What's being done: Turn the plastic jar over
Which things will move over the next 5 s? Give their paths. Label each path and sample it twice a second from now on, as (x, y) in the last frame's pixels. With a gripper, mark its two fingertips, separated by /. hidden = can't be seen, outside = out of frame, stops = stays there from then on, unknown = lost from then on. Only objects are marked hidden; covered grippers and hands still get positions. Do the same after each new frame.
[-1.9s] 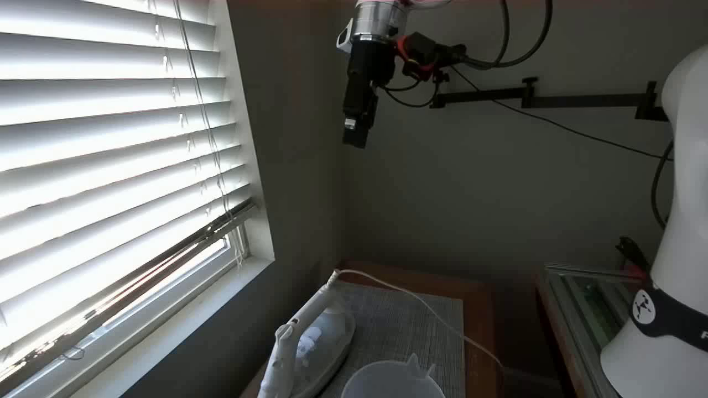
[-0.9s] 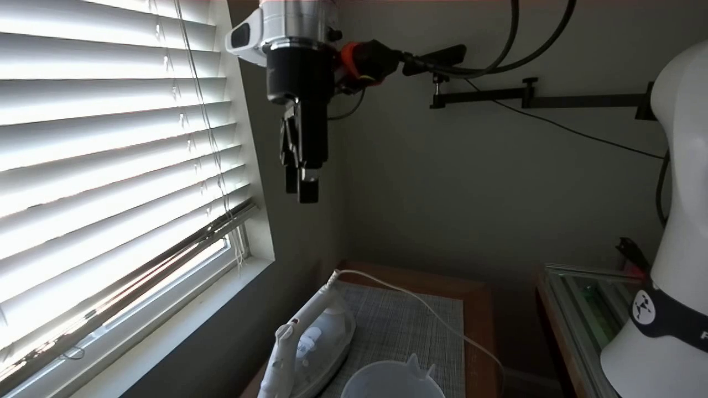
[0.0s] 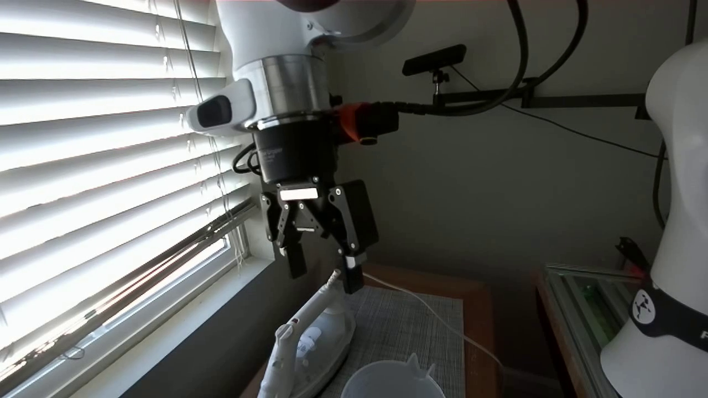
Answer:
gripper: (302, 273)/(353, 286) (303, 278)/(356, 290) (295, 308)/(362, 316) (296, 321)/(358, 337) (300, 326)/(358, 345) (305, 333)/(361, 353) (306, 350)/(366, 371) outside (330, 390)/outside outside outside

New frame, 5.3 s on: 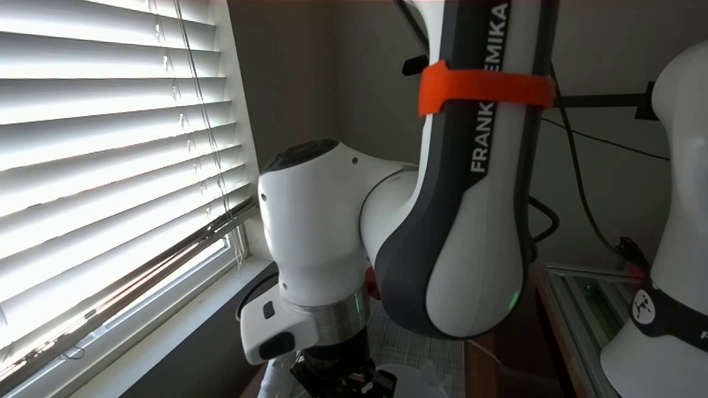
translucent plastic measuring jug: (398, 391) (392, 394) (379, 397) (372, 397) (373, 396) (375, 395) (376, 394) (364, 396) (368, 395) (372, 392) (379, 382)
gripper: outside outside outside outside outside (337, 393)/(340, 395) (343, 395)/(346, 397) (343, 383)/(365, 397) (339, 364)/(378, 390) (343, 365)/(387, 390) (344, 342)/(390, 362)

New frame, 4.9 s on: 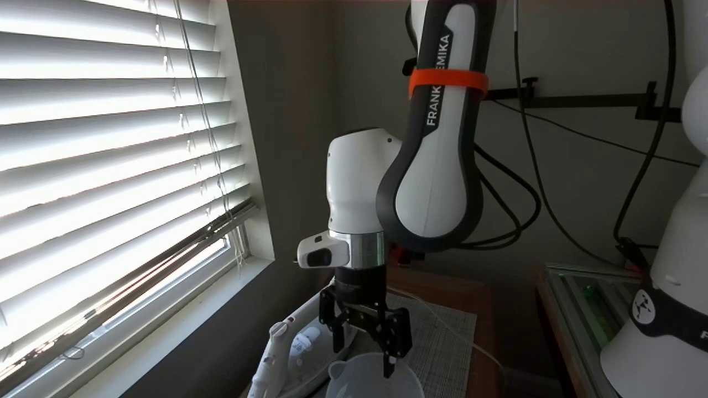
translucent plastic measuring jug: (375, 387) (389, 367) (390, 365) (391, 364) (391, 364) (389, 363) (388, 367) (387, 374) (383, 381) (380, 389) (380, 393)
gripper: (341, 350)/(386, 372) (355, 326)/(401, 342) (342, 332)/(390, 349) (326, 318)/(374, 334) (320, 351)/(375, 361) (331, 384)/(363, 387) (344, 381)/(347, 381) (341, 382)/(343, 382) (324, 392)/(327, 392) (326, 393)/(328, 394) outside

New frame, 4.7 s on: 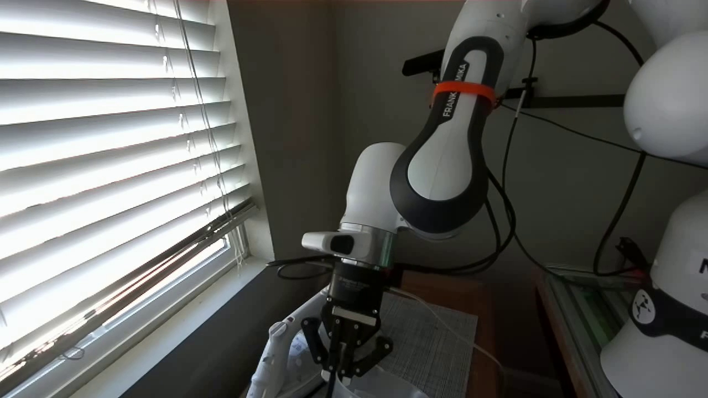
translucent plastic measuring jug: (378, 392) (381, 394) (383, 395) (392, 394) (410, 392) (418, 394) stops
gripper: outside outside outside (327, 392)/outside (321, 374)/(375, 394) (327, 369)/(381, 386) (319, 355)/(371, 371) (324, 352)/(380, 365) (340, 336)/(397, 346) (362, 312)/(409, 326) (386, 309)/(425, 325)

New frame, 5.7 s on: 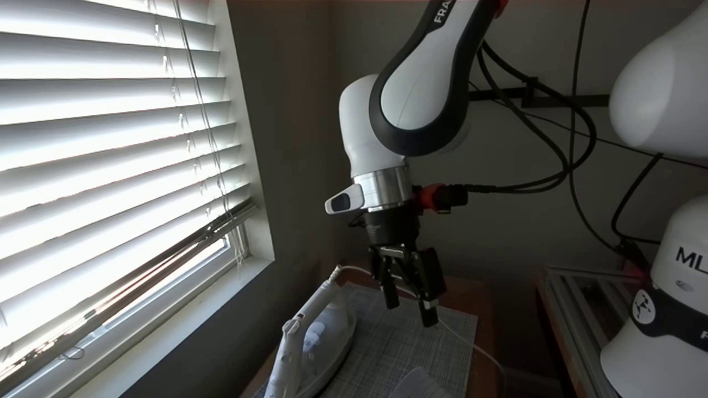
gripper: (394, 307)/(429, 323) (424, 326)/(448, 337) (431, 341)/(446, 354) (439, 378)/(454, 394) (440, 390)/outside (441, 397)/outside outside outside outside outside outside

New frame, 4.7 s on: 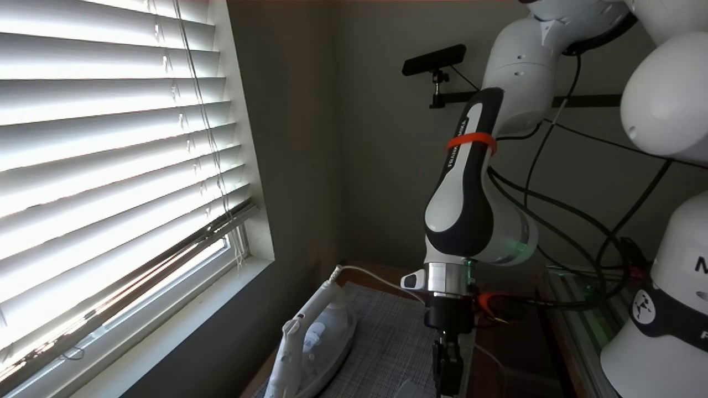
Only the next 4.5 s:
translucent plastic measuring jug: (418, 397) (416, 396) (422, 383) (443, 364) (437, 368) (445, 370) (453, 371) (450, 372) (436, 373) (422, 374)
gripper: outside outside (446, 396)/(447, 395) (483, 380)/(483, 376) (490, 376)/(488, 373) (517, 367)/(514, 363) (514, 367)/(511, 363) (502, 373)/(498, 369) (487, 360)/(482, 357) (481, 374)/(476, 371)

